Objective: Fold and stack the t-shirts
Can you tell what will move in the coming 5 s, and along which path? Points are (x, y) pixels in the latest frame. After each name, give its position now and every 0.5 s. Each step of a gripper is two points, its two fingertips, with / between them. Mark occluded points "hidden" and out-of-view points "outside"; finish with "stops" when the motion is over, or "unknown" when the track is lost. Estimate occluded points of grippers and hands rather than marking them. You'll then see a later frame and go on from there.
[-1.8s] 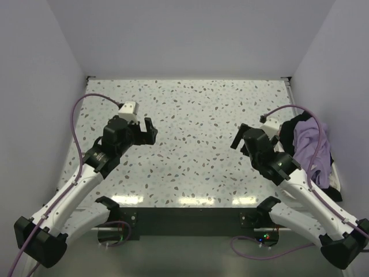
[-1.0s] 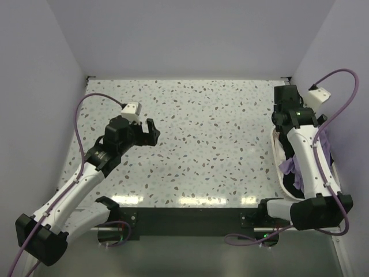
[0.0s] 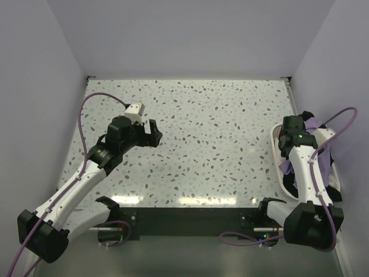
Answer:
purple t-shirt: (308, 151) (307, 150) (278, 120) (203, 111) (194, 131) (199, 140) (199, 139) (199, 138) (199, 137) (201, 136) (203, 138)
robot's left gripper: (143, 131)/(162, 134) (143, 131)/(162, 134) (138, 130)/(157, 132) (131, 129)/(150, 129) (126, 138)/(143, 134) (132, 146)/(146, 140) (134, 144)/(148, 137) (130, 142)/(144, 135) (134, 139)/(146, 132) (137, 135)/(148, 128) (141, 133)/(150, 127)
robot's right gripper: (308, 160)/(311, 163) (318, 121)/(318, 121) (285, 54)/(285, 54) (201, 44)/(201, 44) (228, 125)/(239, 132) (222, 155)/(234, 160) (191, 159)/(204, 159) (194, 161)/(194, 161) (224, 144)/(224, 144) (261, 133)/(261, 133) (267, 131)/(267, 131)

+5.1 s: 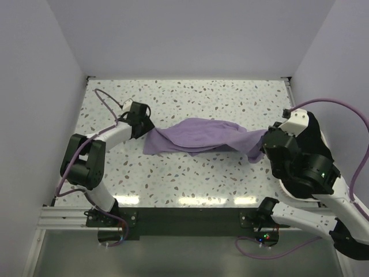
purple t-shirt: (203, 138) (201, 139) (201, 139) (201, 139) (201, 139) (205, 128) (192, 131) (178, 108) (187, 50) (184, 94) (182, 114)
robot's left gripper: (142, 132)/(151, 126) (154, 122)/(164, 117) (156, 133)/(165, 130) (161, 132)/(167, 130) (163, 129)/(163, 129) (133, 101)/(133, 101) (121, 75)/(121, 75) (142, 39)/(142, 39) (104, 14)/(104, 14) (130, 143)/(135, 139) (117, 148)/(124, 140)
robot's right gripper: (267, 131)/(267, 131) (259, 137)/(259, 137) (255, 137)/(255, 137) (254, 138)/(254, 138) (252, 135)/(252, 135) (272, 104)/(272, 104) (273, 73)/(273, 73) (221, 44)/(221, 44) (263, 18)/(263, 18) (231, 151)/(242, 156) (231, 156)/(244, 162)

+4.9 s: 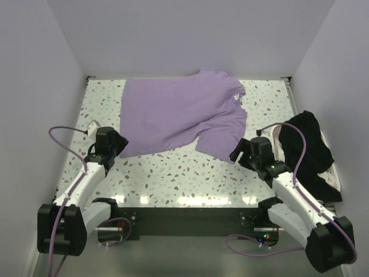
purple t-shirt: (182, 114) (182, 114) (182, 114) (182, 114) (183, 117) (185, 121) (186, 127) (186, 123) (185, 119) stops
robot's left gripper: (118, 146)/(125, 139) (119, 155)/(124, 150) (122, 155)/(125, 152) (123, 152)/(123, 152) (119, 153)/(119, 153) (113, 154)/(113, 154) (111, 157)/(111, 157) (119, 138)/(119, 138) (122, 129)/(122, 129) (118, 130)/(118, 130) (116, 128)/(116, 128)
robot's right gripper: (231, 155)/(244, 161) (231, 154)/(245, 160) (231, 154)/(245, 161) (229, 152)/(240, 157) (233, 156)/(233, 156) (244, 160)/(244, 160) (247, 167)/(247, 167) (236, 139)/(236, 139) (233, 122)/(233, 122) (235, 119)/(235, 119) (238, 116)/(238, 116)

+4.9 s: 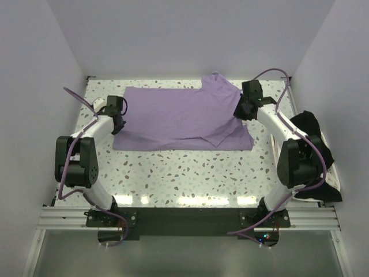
robot's left gripper: (116, 129)/(116, 129) (115, 125)/(115, 125) (116, 126)/(116, 126) (116, 125)/(119, 122) (113, 131)/(122, 123) (114, 131)/(124, 123) (114, 131)/(125, 125) (115, 133)/(126, 127) (115, 134)/(126, 128) (116, 134)/(126, 128) (119, 143)/(129, 135)
robot's right gripper: (237, 116)/(237, 116) (241, 115)/(241, 115) (240, 113)/(240, 113) (233, 113)/(242, 117) (226, 126)/(237, 130) (217, 129)/(224, 132) (217, 132)/(222, 135) (218, 132)/(218, 132) (212, 117)/(212, 117) (205, 114)/(209, 115) (206, 112)/(217, 114)

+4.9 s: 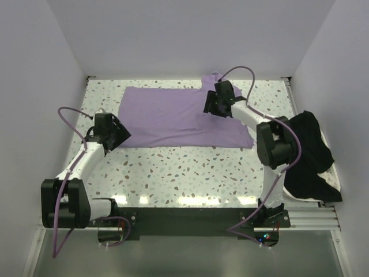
purple t-shirt: (184, 116) (184, 116) (184, 116) (184, 116) (183, 121) (184, 132) (186, 141) stops
robot's left gripper: (119, 142)/(129, 134) (118, 154)/(124, 145) (118, 145)/(121, 140) (118, 143)/(118, 143) (113, 151)/(113, 151) (105, 162)/(105, 161) (97, 166)/(103, 156) (102, 139)/(111, 131) (118, 109)/(124, 106) (125, 105)/(131, 102) (128, 109)/(132, 107)
robot's right gripper: (205, 111)/(216, 113) (227, 138)/(238, 143) (232, 145)/(243, 153) (237, 138)/(245, 146) (243, 143)/(243, 143) (246, 159)/(246, 159) (242, 161)/(255, 173) (233, 143)/(248, 151) (223, 111)/(236, 115) (220, 104)/(232, 107) (220, 104)/(232, 107)

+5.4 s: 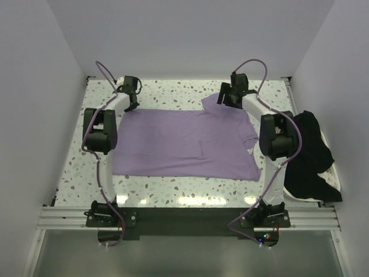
purple t-shirt: (186, 141) (185, 141) (184, 140) (184, 140) (183, 139) (181, 137) (180, 145) (180, 149) stops
robot's left gripper: (129, 109)/(129, 109) (127, 109)/(127, 109) (127, 109)/(127, 109) (124, 109)/(124, 109) (123, 108)/(123, 108) (118, 104)/(118, 104) (115, 117)/(115, 117) (114, 129)/(114, 129) (114, 135)/(114, 135) (114, 139)/(114, 139) (114, 139)/(114, 139)
robot's right gripper: (220, 102)/(232, 105) (232, 93)/(242, 97) (229, 91)/(234, 94) (231, 91)/(231, 91) (234, 84)/(234, 84) (240, 90)/(240, 90) (244, 114)/(244, 114) (246, 128)/(246, 128) (245, 138)/(245, 138) (244, 141)/(244, 141) (244, 142)/(244, 142)

